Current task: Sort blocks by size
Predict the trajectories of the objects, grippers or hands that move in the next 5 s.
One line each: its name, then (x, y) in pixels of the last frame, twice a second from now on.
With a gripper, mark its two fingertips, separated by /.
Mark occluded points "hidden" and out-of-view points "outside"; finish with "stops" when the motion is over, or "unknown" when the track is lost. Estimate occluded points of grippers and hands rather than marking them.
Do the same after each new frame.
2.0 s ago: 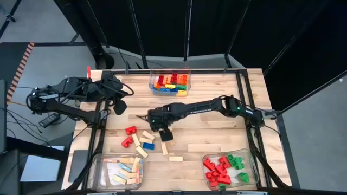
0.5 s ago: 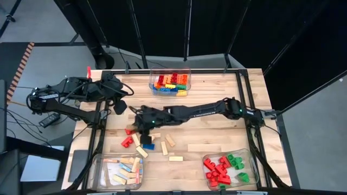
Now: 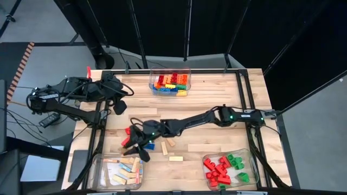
plain wooden block: (126, 151) (127, 161) (130, 159) (126, 161) stops
robot's right gripper: (123, 154)/(122, 150) (128, 166)/(126, 162) (128, 164)/(126, 157) (132, 155)/(131, 146) (177, 127)/(176, 119) (210, 115)/(213, 107) (173, 135)/(177, 130) (167, 140)/(171, 136) (170, 142)/(174, 138) (171, 140)/(173, 137) (164, 121)/(166, 118)

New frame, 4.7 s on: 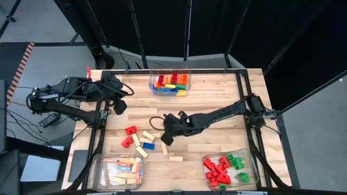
plain wooden block: hidden hidden (138, 147) (124, 164) (124, 169) (118, 175) (115, 177) stops
robot's right gripper: (166, 130)/(168, 127) (155, 125)/(157, 121) (139, 150)/(139, 146) (125, 169)/(123, 166) (127, 168)/(126, 163) (135, 149)/(135, 143) (144, 138)/(146, 131) (145, 139)/(147, 128) (147, 139)/(150, 130) (149, 136)/(150, 132) (136, 133)/(137, 129)

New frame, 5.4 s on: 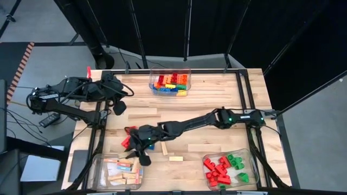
plain wooden block: (125, 154) (123, 158) (121, 162) stops
robot's right gripper: (126, 158)/(125, 153) (128, 164)/(127, 160) (126, 157)/(125, 148) (155, 140)/(156, 132) (160, 138)/(161, 130) (161, 139)/(163, 132) (151, 127)/(156, 122) (151, 131)/(156, 127) (156, 135)/(158, 133) (150, 128)/(152, 125) (127, 152)/(126, 148)

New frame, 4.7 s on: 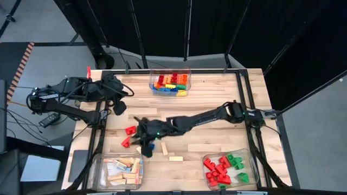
plain wooden block: (133, 141) (130, 150) (127, 158) (125, 162) stops
blue toy brick: (149, 146) (149, 146) (149, 146) (149, 146) (149, 146) (149, 146) (149, 146) (148, 145) (148, 134) (154, 111) (165, 90)
robot's right gripper: (132, 141)/(132, 137) (126, 158)/(124, 154) (124, 163)/(122, 158) (137, 154)/(137, 149) (151, 153)/(150, 146) (148, 156)/(149, 143) (148, 152)/(150, 142) (150, 152)/(152, 143) (150, 143)/(152, 138) (160, 109)/(162, 104) (171, 83)/(176, 78)

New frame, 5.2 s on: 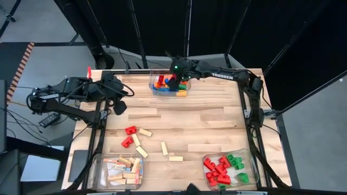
plain wooden block: (164, 148) hidden hidden hidden hidden (136, 138) (136, 148) (135, 157) (134, 165) stops
robot's right gripper: (172, 82)/(177, 77) (160, 124)/(165, 118) (162, 148)/(167, 143) (169, 146)/(170, 144) (165, 119)/(166, 117) (134, 139)/(135, 136) (121, 162)/(121, 160) (125, 164)/(124, 158) (156, 158)/(156, 151) (174, 162)/(174, 156) (174, 167)/(173, 158)

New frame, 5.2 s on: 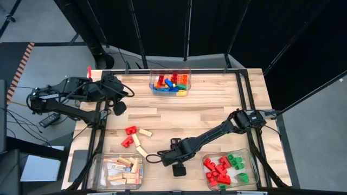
plain wooden block: hidden hidden hidden (132, 149) (133, 165) (132, 173) (131, 178) stops
robot's right gripper: (174, 166)/(173, 155) (177, 158)/(178, 153) (160, 148)/(160, 144) (130, 150)/(130, 145) (128, 164)/(126, 160) (128, 165)/(126, 157) (138, 139)/(139, 133) (145, 137)/(146, 131) (148, 137)/(149, 132) (151, 137)/(151, 133) (138, 136)/(139, 132)

